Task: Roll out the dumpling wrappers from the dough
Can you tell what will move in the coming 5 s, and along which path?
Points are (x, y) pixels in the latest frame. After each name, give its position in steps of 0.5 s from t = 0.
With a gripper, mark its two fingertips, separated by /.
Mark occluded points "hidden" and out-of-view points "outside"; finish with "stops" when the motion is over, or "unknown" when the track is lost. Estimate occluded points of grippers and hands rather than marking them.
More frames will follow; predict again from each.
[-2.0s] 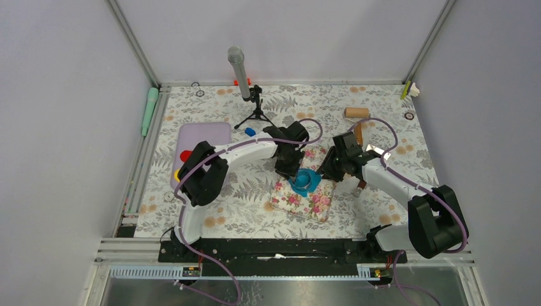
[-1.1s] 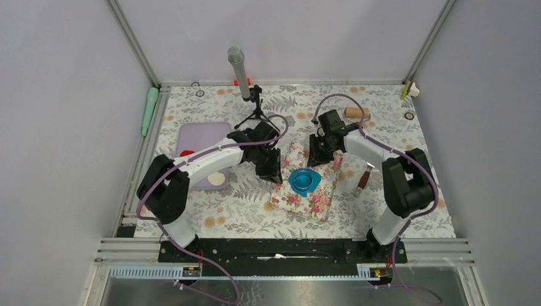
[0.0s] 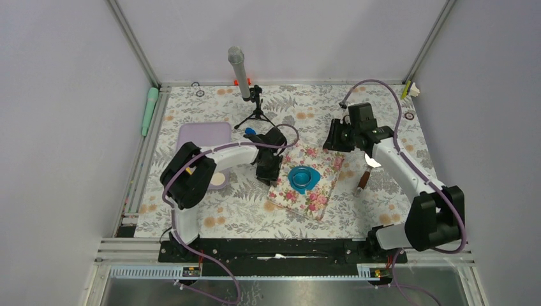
floral tray: (305, 181) (305, 174) (305, 168) (298, 175) stops
flattened blue dough: (303, 179) (303, 173) (302, 167) (294, 173) stops
metal ring cutter: (301, 177) (300, 170) (299, 164) (291, 170) stops
robot's left gripper: (270, 183)/(275, 184) (266, 158)/(272, 159) (259, 171)/(266, 172) (263, 170)/(271, 169) (269, 167)/(278, 165) (273, 171)/(280, 169) (276, 171)/(280, 170) stops
robot's right gripper: (324, 147)/(330, 147) (328, 138)/(338, 140) (325, 144)/(335, 147) (325, 170)/(336, 175) (300, 161)/(307, 163) (294, 166)/(297, 167) (294, 167)/(297, 168) stops

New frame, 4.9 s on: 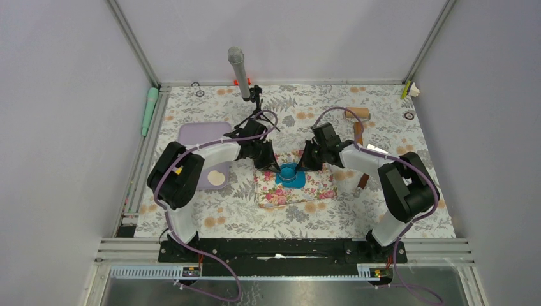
floral tray: (295, 178) (297, 178) (297, 178) (299, 178) (298, 180) (298, 184) (298, 189) stops
flattened blue dough: (291, 176) (292, 176) (293, 176) (296, 176) (294, 178) (294, 182) (294, 187) stops
robot's left gripper: (280, 171)/(280, 171) (283, 170)/(283, 170) (282, 171)/(283, 171) (286, 170)/(287, 170) (283, 174)/(283, 174) (284, 177)/(284, 177) (280, 183)/(281, 183) (279, 183)/(281, 183) (280, 178)/(284, 178) stops
robot's right gripper: (297, 169)/(297, 169) (300, 170)/(300, 170) (300, 168)/(300, 168) (303, 171)/(303, 171) (300, 171)/(300, 171) (302, 175)/(302, 175) (303, 173)/(306, 174) (304, 173)/(307, 173) (303, 172)/(308, 174) (298, 177)/(305, 179) (299, 180)/(299, 180)

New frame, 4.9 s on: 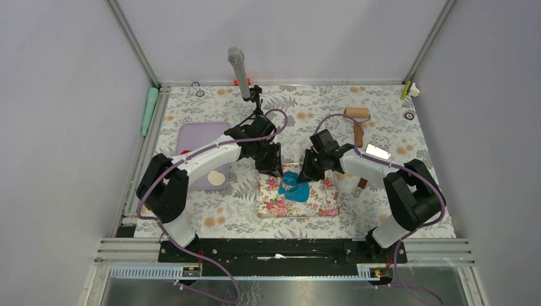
metal ring cutter: (290, 180) (298, 155) (305, 135) stops
robot's left gripper: (278, 175)/(282, 175) (272, 169)/(277, 169) (257, 171)/(262, 171) (253, 172)/(258, 171) (251, 176)/(257, 174) (254, 182)/(259, 181) (250, 197)/(255, 196) (259, 183)/(264, 182) (262, 189)/(267, 188) stops
robot's right gripper: (298, 180)/(299, 180) (301, 150)/(301, 150) (315, 137)/(315, 137) (314, 135)/(323, 137) (315, 182)/(319, 183) (316, 184)/(318, 185) (315, 184)/(318, 185) (290, 200)/(292, 200) (287, 205)/(287, 205) (285, 201)/(285, 201) (291, 199)/(291, 199)

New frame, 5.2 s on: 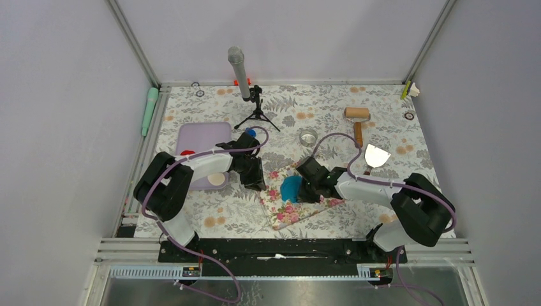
robot's left gripper: (261, 189)/(265, 188) (263, 189)/(266, 188) (263, 189)/(267, 188) (267, 189)/(271, 189) (279, 174)/(283, 174) stops
robot's right gripper: (298, 199)/(298, 199) (308, 196)/(308, 196) (317, 194)/(317, 194) (309, 182)/(309, 182) (304, 173)/(304, 173) (298, 171)/(298, 171) (298, 171)/(298, 171) (301, 173)/(301, 173) (303, 174)/(303, 174) (306, 177)/(306, 177) (307, 180)/(307, 180)

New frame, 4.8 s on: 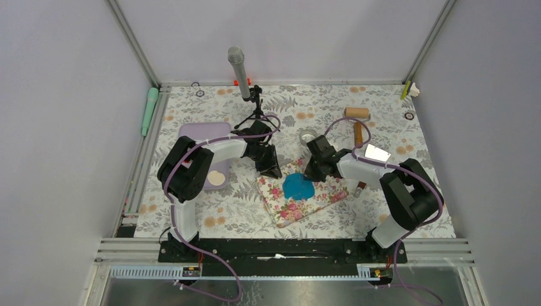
robot's right gripper: (307, 179)/(307, 179) (308, 177)/(308, 177) (302, 179)/(302, 179) (304, 177)/(304, 177) (300, 179)/(300, 179) (296, 178)/(296, 178) (294, 177)/(294, 177) (294, 177)/(294, 177) (299, 174)/(299, 174) (302, 177)/(302, 177) (307, 181)/(307, 181)

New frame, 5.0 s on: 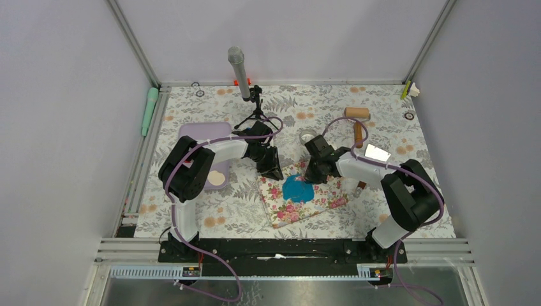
floral tray: (301, 194) (301, 194) (301, 194) (301, 194) (301, 194) (302, 195) (302, 197) (301, 203) (299, 208) stops
flattened blue dough: (298, 188) (298, 188) (298, 188) (298, 188) (299, 189) (299, 190) (299, 193) (298, 198) (297, 203) stops
robot's right gripper: (307, 181)/(307, 181) (298, 177)/(298, 177) (297, 178)/(297, 178) (301, 179)/(301, 179) (302, 181)/(302, 181) (305, 184)/(305, 184) (310, 189)/(310, 189) (311, 196)/(311, 196) (310, 205)/(310, 205) (307, 213)/(307, 213) (313, 199)/(318, 200)

